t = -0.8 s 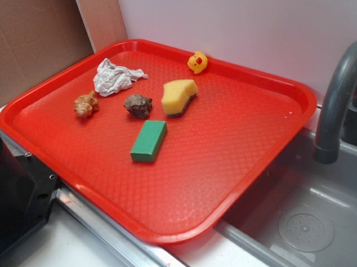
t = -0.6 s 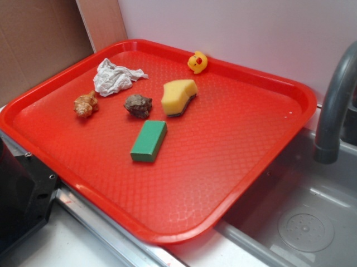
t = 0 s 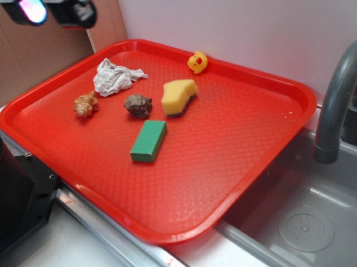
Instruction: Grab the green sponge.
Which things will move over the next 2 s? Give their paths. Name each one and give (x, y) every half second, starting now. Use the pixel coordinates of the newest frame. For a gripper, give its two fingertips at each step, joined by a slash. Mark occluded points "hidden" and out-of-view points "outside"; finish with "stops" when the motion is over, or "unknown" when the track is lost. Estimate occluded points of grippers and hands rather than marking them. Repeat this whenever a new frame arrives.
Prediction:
yellow sponge with green pad: (179, 97) (179, 97) (179, 97) (160, 83) (128, 60)
robot's right gripper: (46, 23)/(83, 23) (106, 58)/(150, 53) (164, 84)/(205, 88) (185, 98)/(214, 105) (144, 72)/(155, 76)

